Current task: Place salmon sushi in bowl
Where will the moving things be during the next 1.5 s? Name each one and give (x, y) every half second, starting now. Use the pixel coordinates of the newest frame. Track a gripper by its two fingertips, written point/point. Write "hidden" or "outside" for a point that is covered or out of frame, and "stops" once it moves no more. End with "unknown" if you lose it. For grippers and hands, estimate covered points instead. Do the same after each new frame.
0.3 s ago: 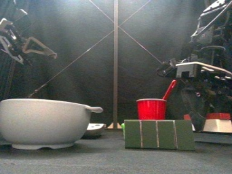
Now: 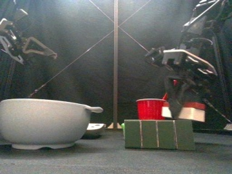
red and white salmon sushi: (184, 111) (123, 80) (74, 77) (63, 86)
right gripper: (174, 119)/(186, 118) (112, 81)/(124, 84) (61, 77)/(75, 81) (46, 87)/(63, 91)

